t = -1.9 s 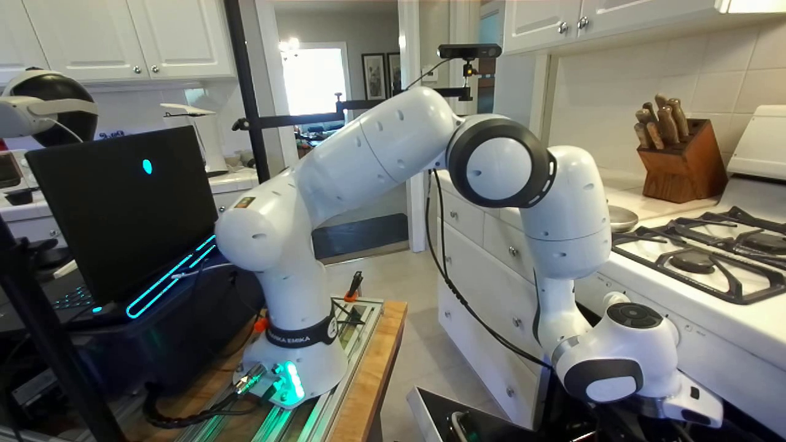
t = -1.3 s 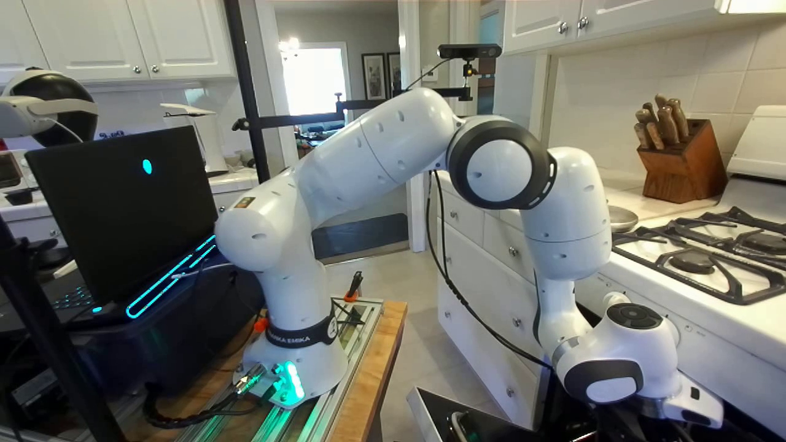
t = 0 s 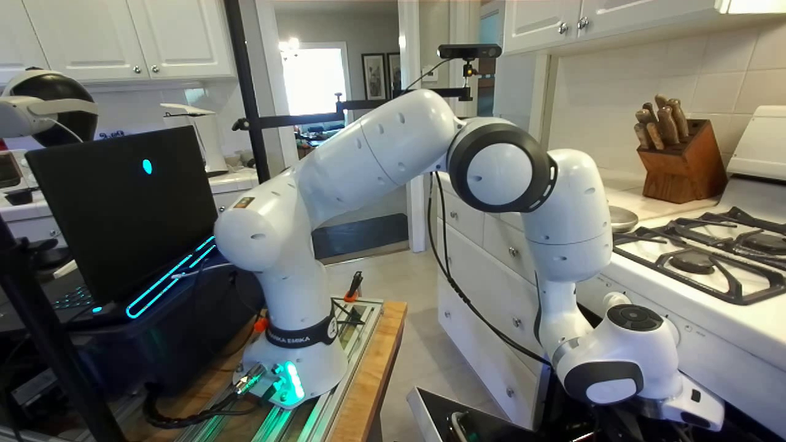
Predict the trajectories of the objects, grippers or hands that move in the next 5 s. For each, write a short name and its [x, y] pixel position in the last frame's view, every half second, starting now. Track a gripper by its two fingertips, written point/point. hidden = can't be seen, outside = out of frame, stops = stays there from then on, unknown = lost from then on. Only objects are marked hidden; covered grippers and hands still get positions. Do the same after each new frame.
gripper: outside outside outside outside outside outside outside outside outside outside [602, 419]/[601, 419]

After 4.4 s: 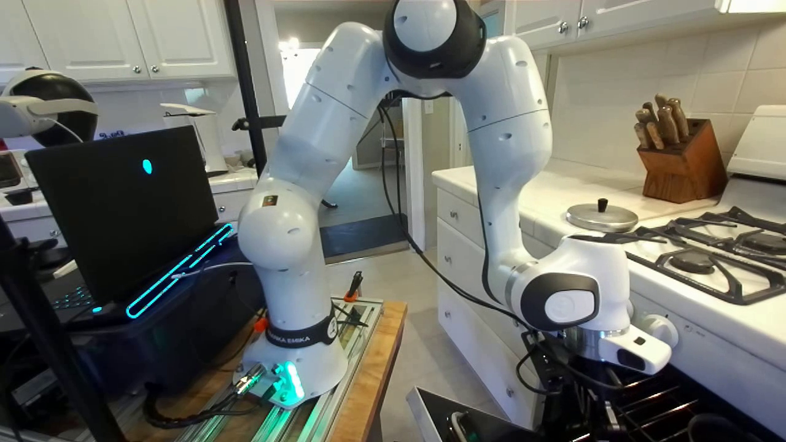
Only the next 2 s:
gripper: outside [601, 424]/[601, 424] [601, 401]/[601, 401] [606, 392]/[596, 377] [608, 379]/[584, 348]

